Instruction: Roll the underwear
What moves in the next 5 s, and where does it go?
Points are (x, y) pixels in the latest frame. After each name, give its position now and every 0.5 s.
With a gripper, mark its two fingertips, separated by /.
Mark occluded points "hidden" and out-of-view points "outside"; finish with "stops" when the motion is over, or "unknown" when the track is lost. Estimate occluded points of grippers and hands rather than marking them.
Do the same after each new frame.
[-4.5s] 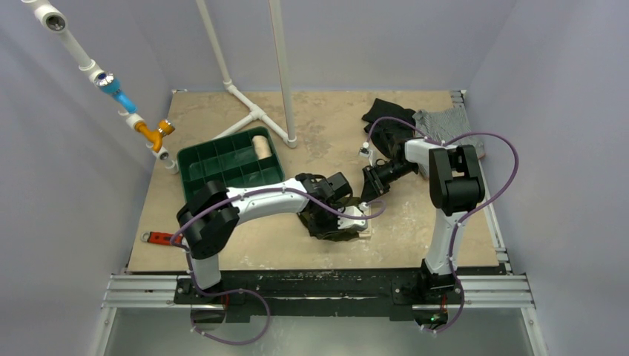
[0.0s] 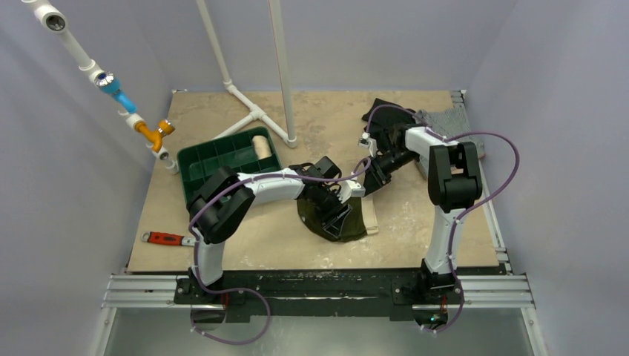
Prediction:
robot's left gripper: (335, 229)/(339, 237) (335, 229)/(339, 237) (335, 231)/(338, 239) (346, 222)/(349, 230) (361, 218)/(365, 223) (360, 218)/(365, 223) (354, 212)/(359, 220) (341, 204)/(345, 215) (311, 185)/(317, 196) (298, 187)/(303, 198) (297, 187)/(303, 198)
robot's right gripper: (361, 195)/(363, 194) (361, 202)/(363, 201) (362, 202)/(364, 202) (363, 202)/(365, 201) (363, 202)/(365, 201) (363, 202)/(365, 201) (363, 198)/(366, 196) (364, 192)/(368, 188) (375, 214)/(378, 207) (375, 224)/(377, 210) (375, 229)/(377, 213)

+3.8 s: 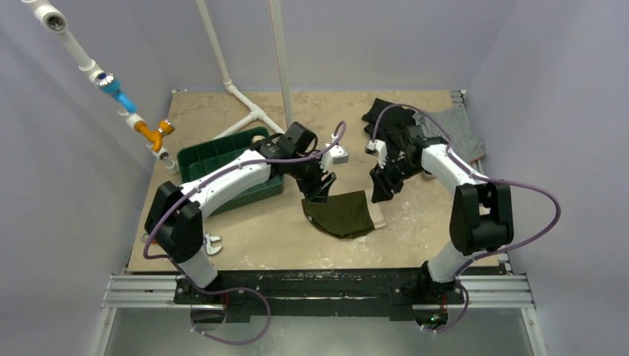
olive green underwear with cream waistband: (344, 212) (344, 212) (344, 212) (344, 212) (342, 212) (341, 212) (335, 213) (332, 213) stops
robot's left gripper: (322, 190)/(327, 202) (299, 186)/(304, 197) (297, 187)/(303, 198) (297, 188)/(303, 198) (297, 188)/(303, 198) (296, 191)/(301, 202) (296, 200)/(301, 213) (305, 219)/(308, 234) (320, 230)/(321, 245) (329, 220)/(333, 239) (332, 227)/(333, 233)
robot's right gripper: (371, 201)/(375, 195) (374, 223)/(377, 210) (375, 228)/(377, 211) (375, 229)/(376, 215) (374, 224)/(375, 219) (375, 225)/(375, 223) (362, 227)/(362, 226) (357, 228)/(357, 227) (358, 220)/(358, 220) stops

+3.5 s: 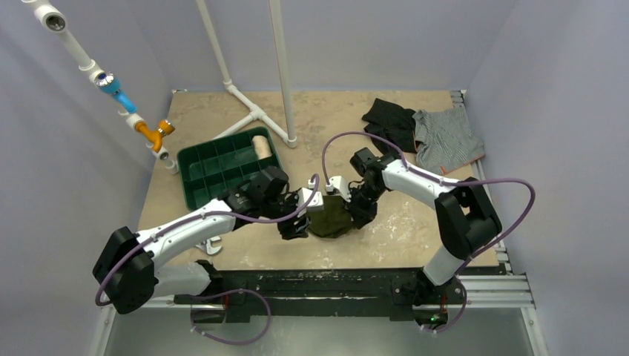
robot's left gripper: (306, 220)/(308, 235) (320, 230)/(322, 245) (330, 220)/(333, 239) (332, 227)/(333, 233) (330, 235)/(330, 235) (325, 226)/(325, 226) (327, 230)/(327, 230) (324, 232)/(324, 232) (325, 236)/(325, 236) (332, 221)/(332, 221) (336, 216)/(336, 216)
robot's right gripper: (357, 227)/(357, 227) (358, 220)/(358, 220) (358, 221)/(358, 221) (357, 221)/(357, 220) (359, 226)/(359, 223) (360, 221)/(363, 211) (357, 218)/(360, 207) (357, 221)/(361, 212) (366, 213)/(371, 203) (379, 207)/(386, 195) (369, 217)/(376, 197)

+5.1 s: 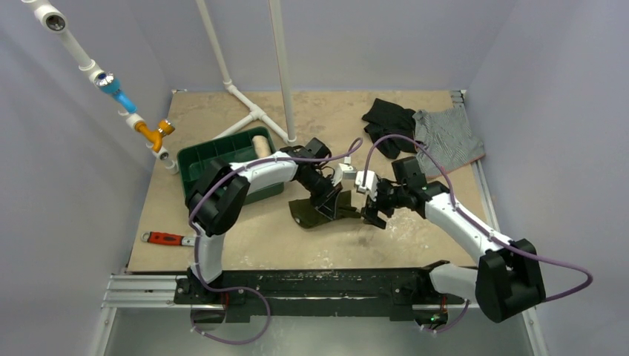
olive green underwear with cream waistband: (327, 208) (326, 210) (326, 210) (326, 212) (323, 215) (324, 217) (326, 218) stops
robot's left gripper: (335, 219)/(335, 219) (333, 223)/(333, 223) (334, 223)/(334, 223) (334, 224)/(334, 224) (333, 226)/(333, 226) (333, 226)/(333, 226) (331, 226)/(331, 226) (331, 224)/(331, 224) (323, 228)/(323, 228) (323, 221)/(323, 221) (322, 222)/(322, 222)
robot's right gripper: (363, 221)/(368, 199) (355, 232)/(357, 209) (357, 228)/(360, 205) (354, 228)/(357, 206) (350, 223)/(353, 201) (349, 220)/(350, 208) (352, 219)/(352, 219) (355, 234)/(355, 234) (352, 240)/(352, 240) (351, 233)/(351, 233) (351, 233)/(351, 233)

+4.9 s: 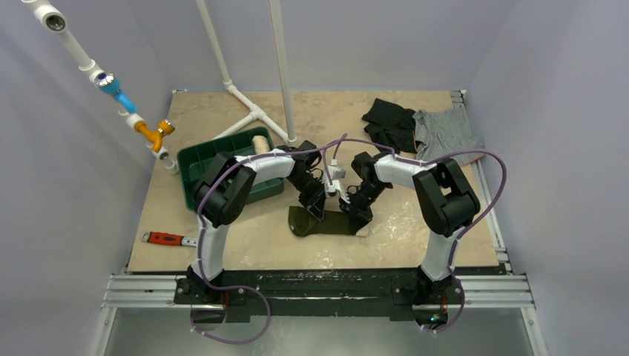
robot's left gripper: (322, 222)/(322, 222) (319, 221)/(320, 221) (315, 220)/(319, 223) (310, 219)/(317, 223) (316, 214)/(322, 218) (316, 215)/(323, 219) (313, 216)/(318, 220) (307, 211)/(313, 216) (302, 208)/(307, 215) (311, 215)/(314, 226) (330, 216)/(332, 228)

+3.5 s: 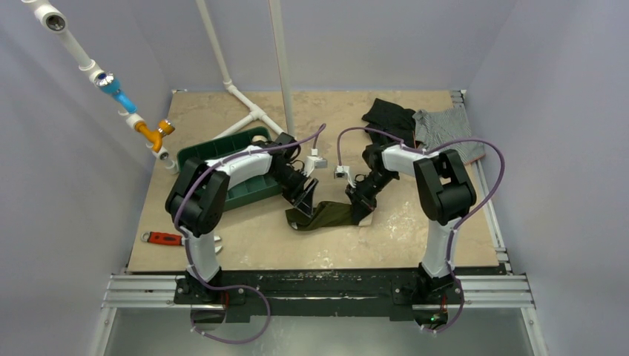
robot's left gripper: (306, 211)/(312, 216) (301, 208)/(307, 215) (312, 216)/(314, 227) (330, 216)/(332, 228) (331, 218)/(333, 228) stops
robot's right gripper: (354, 223)/(354, 223) (354, 223)/(354, 222) (354, 223)/(354, 223) (354, 225)/(354, 225) (354, 225)/(355, 225) (354, 225)/(355, 224) (353, 222)/(355, 221) (355, 218)/(356, 217) (357, 208)/(358, 207) (359, 203)/(361, 201) (363, 192)/(364, 191)

